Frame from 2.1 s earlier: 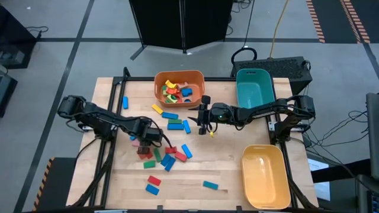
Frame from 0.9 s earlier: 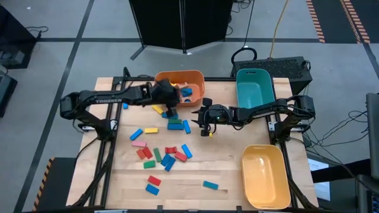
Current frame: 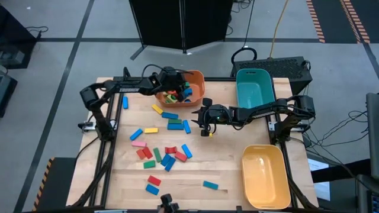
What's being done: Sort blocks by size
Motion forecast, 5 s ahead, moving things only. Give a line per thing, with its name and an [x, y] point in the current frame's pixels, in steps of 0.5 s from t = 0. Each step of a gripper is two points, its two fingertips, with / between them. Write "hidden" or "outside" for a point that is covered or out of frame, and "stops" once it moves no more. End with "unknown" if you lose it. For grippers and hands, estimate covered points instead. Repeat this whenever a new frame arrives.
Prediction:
blue rectangular block: [170, 164] [170, 164] [170, 164] [170, 164] [170, 164] [170, 164] [170, 164] [173, 167] [176, 171] [179, 175] [179, 175]
blue triangular block: [165, 160] [165, 160] [165, 160] [165, 160] [165, 160] [165, 160] [165, 160] [163, 162] [161, 164] [159, 167] [159, 167]
robot's left gripper: [186, 82]/[188, 86] [184, 84]/[186, 87] [182, 82]/[186, 89] [180, 93]/[182, 102] [171, 114]/[174, 123] [167, 134]/[169, 143] [165, 142]/[166, 152] [167, 146]/[169, 155] [164, 145]/[165, 154] [166, 141]/[167, 150] [170, 141]/[169, 151]
robot's right gripper: [191, 119]/[192, 113] [191, 119]/[192, 113] [191, 119]/[192, 113] [188, 125]/[188, 119] [186, 132]/[186, 125] stops

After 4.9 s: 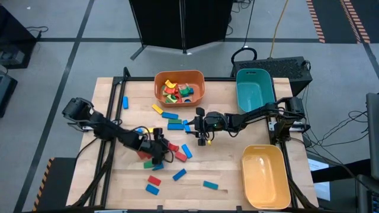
red arch block: [173, 147] [173, 147] [172, 147] [173, 131] [172, 105] [175, 87] [180, 81] [181, 84] stops
robot's left gripper: [169, 142]/[169, 151] [170, 142]/[169, 151] [170, 145]/[170, 149] [171, 129]/[172, 134] [168, 103]/[171, 107] [172, 87]/[175, 91] [174, 82]/[178, 86] [174, 81]/[179, 87] [173, 91]/[177, 98] [176, 116]/[177, 126] [179, 133]/[178, 143]

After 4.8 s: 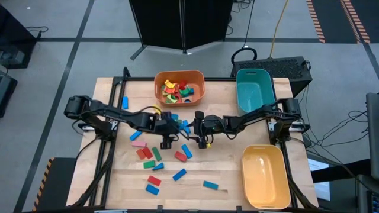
light red block: [181, 156] [181, 156] [181, 156] [181, 156] [181, 155] [182, 154] [183, 149] [184, 128] [181, 102] [175, 87] [177, 95]
robot's left gripper: [176, 127]/[176, 136] [180, 141]/[178, 150] [182, 149]/[179, 158] [181, 149]/[178, 159] [181, 151]/[179, 156] [181, 150]/[179, 155] [181, 147]/[180, 152] [180, 129]/[180, 134] [177, 98]/[179, 103] [170, 85]/[175, 90] [171, 84]/[176, 90]
robot's right gripper: [186, 136]/[186, 127] [187, 134]/[186, 124] [187, 134]/[186, 125] [187, 134]/[186, 124] [187, 134]/[186, 124] [187, 134]/[187, 125] [189, 125]/[190, 116] [192, 124]/[193, 115] [190, 125]/[192, 116] stops

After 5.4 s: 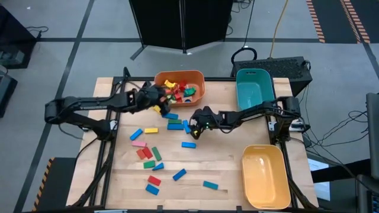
blue rectangular block: [187, 127] hidden hidden hidden [194, 123] [204, 113] hidden hidden hidden hidden [249, 104]
robot's left gripper: [166, 90]/[171, 98] [158, 93]/[164, 102] [146, 87]/[153, 96] [144, 86]/[151, 95] [147, 89]/[152, 99] [145, 88]/[150, 98] [145, 87]/[150, 98] [146, 90]/[151, 100] [156, 99]/[158, 110] [167, 102]/[167, 113] [166, 110]/[166, 120]
robot's right gripper: [187, 126]/[192, 119] [185, 131]/[190, 124] [187, 130]/[192, 125] [192, 130]/[194, 128] [201, 130]/[203, 127] [214, 118]/[216, 115] [229, 105]/[232, 103] [246, 96]/[249, 94] [255, 102]/[258, 100] [251, 101]/[255, 99] [248, 99]/[255, 95]

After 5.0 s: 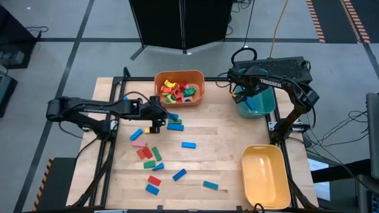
long blue block: [175, 127] [175, 127] [175, 127] [175, 128] [176, 131] [180, 130] [185, 128] [188, 127] [190, 127] [192, 126] [195, 125]
robot's left gripper: [166, 110]/[166, 120] [170, 118]/[170, 127] [172, 123]/[171, 132] [173, 127]/[171, 135] [172, 129]/[171, 134] [176, 128]/[175, 133] [181, 126]/[181, 131] [186, 124]/[185, 129] [187, 125]/[187, 129] [189, 125]/[189, 130] [192, 123]/[192, 129]
robot's right gripper: [248, 99]/[255, 95] [249, 91]/[257, 88] [239, 96]/[246, 92] [229, 101]/[235, 96] [214, 118]/[217, 111] [201, 129]/[203, 121] [194, 129]/[195, 121] [193, 130]/[195, 122] [194, 130]/[195, 122] [195, 128]/[195, 124] [198, 126]/[199, 121]

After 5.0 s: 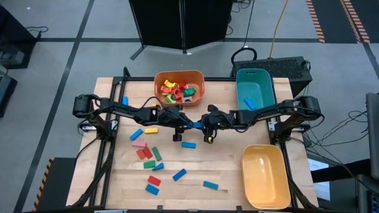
long blue block: [195, 125] [215, 109] [237, 99] hidden hidden hidden [248, 106] [248, 106] hidden hidden hidden
robot's left gripper: [192, 123]/[192, 129] [191, 116]/[191, 127] [189, 113]/[190, 122] [191, 114]/[192, 121] [191, 115]/[192, 121] [190, 116]/[191, 122] [188, 116]/[189, 123] [180, 119]/[180, 126] [181, 120]/[181, 126] [183, 121]/[182, 125] [186, 119]/[187, 122]
robot's right gripper: [198, 126]/[199, 121] [216, 113]/[218, 108] [242, 102]/[246, 98] [252, 96]/[256, 93] [250, 96]/[254, 93] [244, 98]/[249, 94] [242, 98]/[249, 92] [232, 95]/[238, 89] [228, 104]/[232, 97] [225, 107]/[229, 100] [220, 115]/[224, 108]

